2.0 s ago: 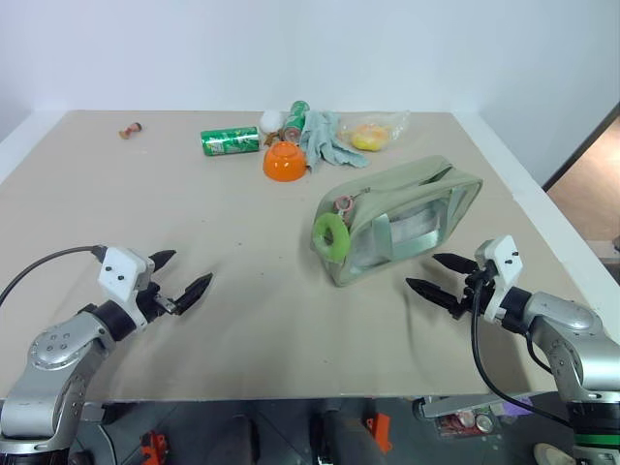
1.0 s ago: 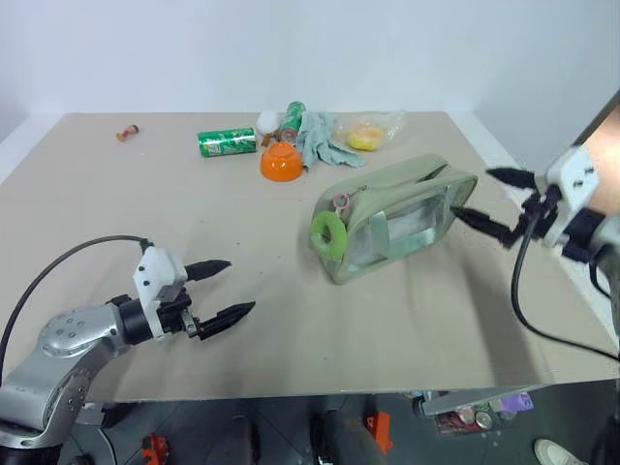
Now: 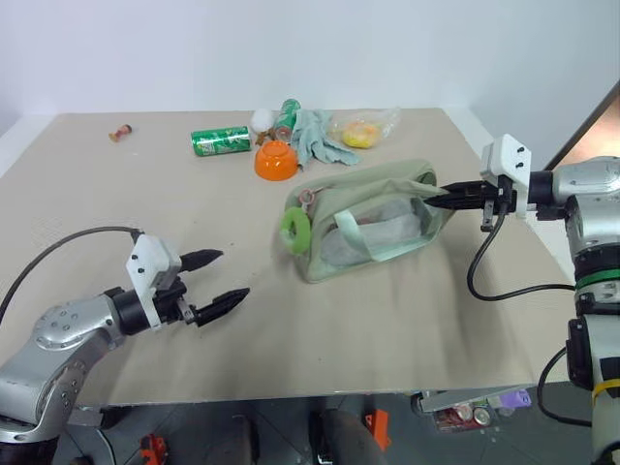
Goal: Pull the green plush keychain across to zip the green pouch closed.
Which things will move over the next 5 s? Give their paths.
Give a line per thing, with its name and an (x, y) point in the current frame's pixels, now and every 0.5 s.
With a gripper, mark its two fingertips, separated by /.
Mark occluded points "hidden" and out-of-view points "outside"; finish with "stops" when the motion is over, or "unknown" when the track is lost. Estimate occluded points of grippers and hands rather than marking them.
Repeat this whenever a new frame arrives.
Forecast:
green zippered pouch: (368, 219) (324, 226) (283, 229) (257, 229) (260, 228) (260, 228) (263, 223) (253, 218) (262, 216) (259, 218) (246, 224)
green plush keychain: (296, 228) (244, 232) (198, 227) (170, 228) (172, 219) (174, 216) (174, 207) (166, 196) (168, 198) (172, 203) (157, 221)
left gripper: (224, 253)/(250, 289) (202, 241)/(232, 272) (173, 245)/(207, 274) (162, 234)/(200, 264) (164, 218)/(201, 243) (168, 221)/(187, 228) (165, 218)/(182, 218) (156, 203)/(173, 207) (145, 215)/(165, 225) (148, 213)/(172, 227) (146, 224)/(169, 237)
right gripper: (436, 189)/(423, 201) (394, 202)/(383, 216) (355, 212)/(343, 225) (325, 205)/(314, 218) (326, 200)/(315, 212) (326, 200)/(315, 212) (328, 201)/(317, 213) (325, 203)/(314, 216) (332, 202)/(321, 215) (330, 203)/(318, 215) (313, 203)/(302, 216)

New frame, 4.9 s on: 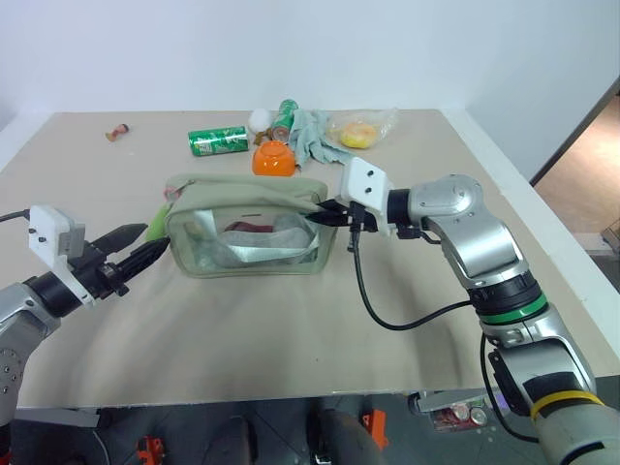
green zippered pouch: (249, 225) (237, 221) (233, 219) (232, 224) stops
green plush keychain: (160, 221) (145, 222) (139, 218) (142, 224) (143, 228) (142, 228) (142, 230) (139, 229) (129, 219) (125, 188) (171, 169)
left gripper: (148, 225)/(170, 238) (136, 221)/(165, 233) (129, 218)/(156, 228) (129, 215)/(151, 224) (134, 217)/(156, 226) (136, 218)/(158, 227) (126, 219)/(148, 226) (119, 223)/(140, 230) (113, 223)/(130, 226) (111, 189)/(127, 192) (150, 165)/(166, 173)
right gripper: (316, 204)/(305, 217) (304, 199)/(291, 213) (301, 198)/(288, 213) (300, 199)/(287, 228) (305, 205)/(294, 232) (305, 207)/(296, 220) (306, 209)/(298, 219) (308, 213)/(300, 223) stops

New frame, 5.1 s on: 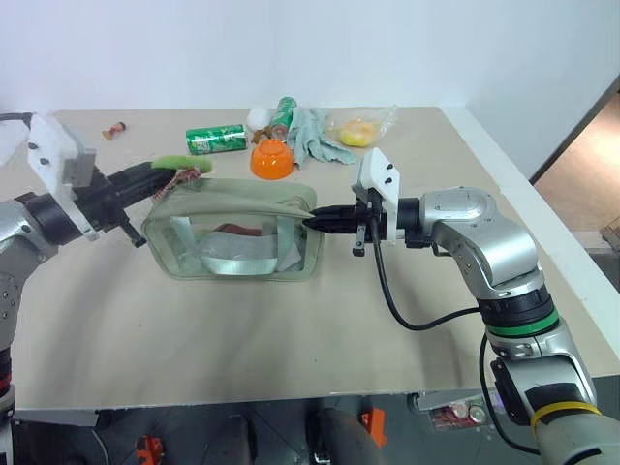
green zippered pouch: (232, 229) (232, 229) (232, 229) (233, 229) (235, 229) (235, 230) (247, 231) stops
green plush keychain: (182, 167) (184, 181) (180, 182) (180, 181) (180, 179) (179, 181) (194, 187) (198, 188) (198, 191) (199, 195) (200, 187)
left gripper: (160, 162)/(176, 171) (167, 177)/(183, 196) (110, 188)/(150, 219) (146, 209)/(177, 234) (157, 212)/(178, 223) (159, 216)/(176, 223) (173, 225)/(189, 231) (177, 227)/(193, 233) stops
right gripper: (310, 211)/(302, 222) (310, 211)/(302, 222) (309, 211)/(301, 221) (309, 210)/(301, 220) (314, 200)/(304, 214) (339, 149)/(320, 187) (249, 132)/(232, 181) (194, 154)/(184, 197) (178, 174)/(172, 208) (185, 175)/(179, 227) (182, 193)/(179, 203)

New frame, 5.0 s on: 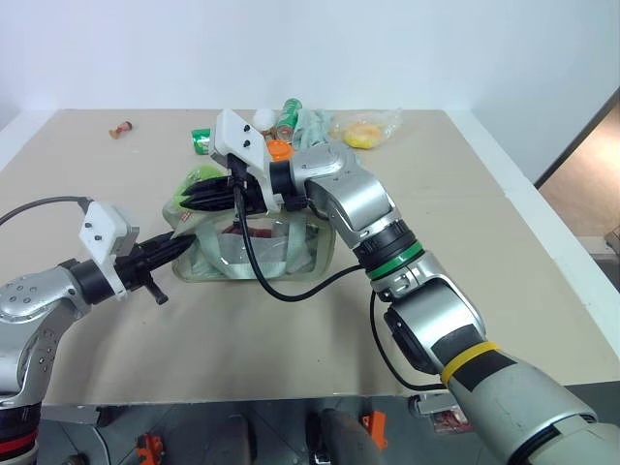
green zippered pouch: (250, 232) (250, 232) (249, 231) (249, 228) (246, 223) (243, 219) (243, 232) (243, 233) (250, 236) stops
green plush keychain: (200, 187) (201, 182) (210, 159) (214, 139) (215, 115) (217, 171) (217, 195) (218, 197) (231, 208) (233, 209) (233, 199)
left gripper: (179, 230)/(197, 235) (176, 225)/(194, 231) (174, 221)/(191, 227) (175, 217)/(192, 223) (170, 209)/(186, 214) (164, 205)/(180, 209) (169, 234)/(186, 239) (169, 235)/(186, 240) (170, 216)/(188, 222) stops
right gripper: (182, 193)/(179, 203) (185, 192)/(182, 201) (197, 158)/(193, 167) (207, 118)/(203, 127) (231, 92)/(227, 100) (259, 111)/(255, 118) (258, 85)/(236, 134) (248, 133)/(236, 180) (239, 181)/(242, 219) (239, 196)/(240, 214) (239, 194)/(237, 201)

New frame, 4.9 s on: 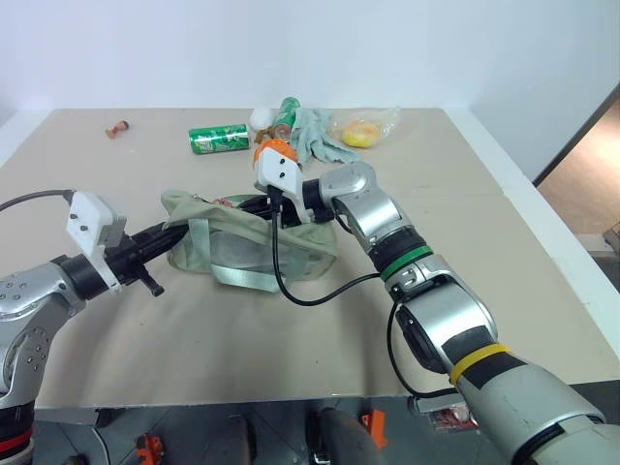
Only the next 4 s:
green zippered pouch: (250, 238) (249, 230) (249, 221) (248, 212) (251, 206) (258, 209) (259, 210) (256, 208) (255, 208)
green plush keychain: (234, 209) (229, 160) (254, 138) (315, 145) (369, 157) (378, 183) (376, 206) (342, 230) (336, 232)
left gripper: (171, 221)/(189, 227) (170, 213)/(188, 218) (170, 206)/(187, 210) (168, 200)/(185, 204) (170, 196)/(187, 199) (176, 198)/(192, 201) stops
right gripper: (238, 203)/(237, 210) (240, 155)/(237, 165) (268, 134)/(265, 146) (329, 144)/(324, 154) (381, 159)/(376, 166) (389, 186)/(384, 193) (386, 210)/(382, 215) (345, 232)/(339, 238) (343, 221)/(331, 232)

